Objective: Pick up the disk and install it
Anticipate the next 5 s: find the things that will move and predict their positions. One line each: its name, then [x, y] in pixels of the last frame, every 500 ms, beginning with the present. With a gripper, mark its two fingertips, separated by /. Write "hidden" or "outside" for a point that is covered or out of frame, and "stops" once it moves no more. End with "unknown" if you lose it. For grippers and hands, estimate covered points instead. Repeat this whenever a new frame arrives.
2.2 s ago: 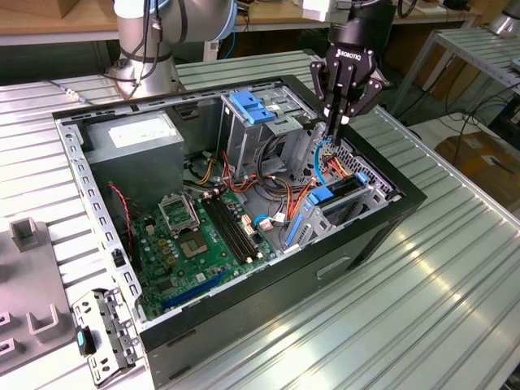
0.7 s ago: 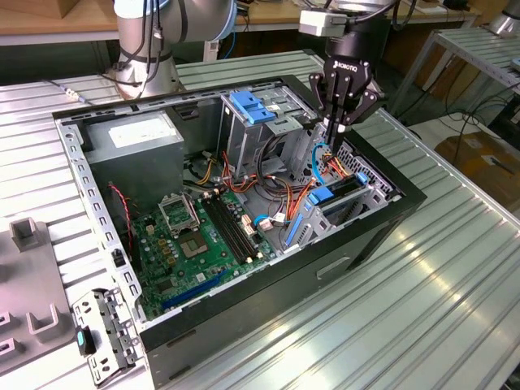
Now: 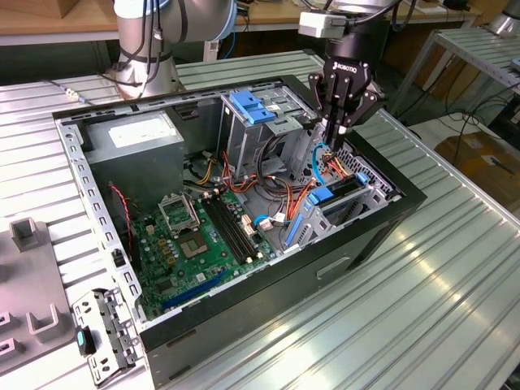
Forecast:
gripper: [333, 144]/[336, 145] [331, 145]/[337, 148] [329, 147]/[332, 149] [325, 150]/[328, 151] [327, 152]/[330, 153] [332, 157]/[335, 159] [335, 159]/[338, 161] [334, 162]/[337, 163] [333, 164]/[336, 166] [335, 165]/[338, 167] [337, 165]/[340, 167]

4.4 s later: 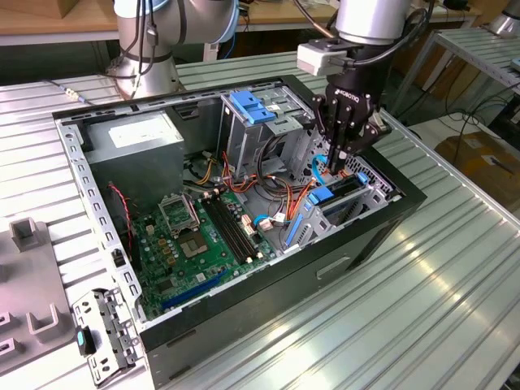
gripper: [335, 165]/[338, 167] [337, 165]/[340, 167] [337, 169]/[340, 171] [341, 174]/[344, 177] stops

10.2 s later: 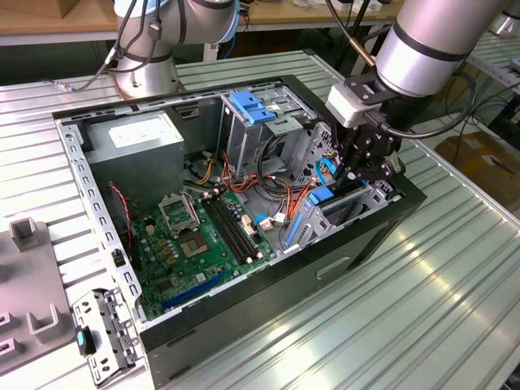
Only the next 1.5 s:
gripper: [341, 177]/[344, 180] [341, 178]/[343, 181] [339, 176]/[345, 182] [345, 166]/[351, 173]

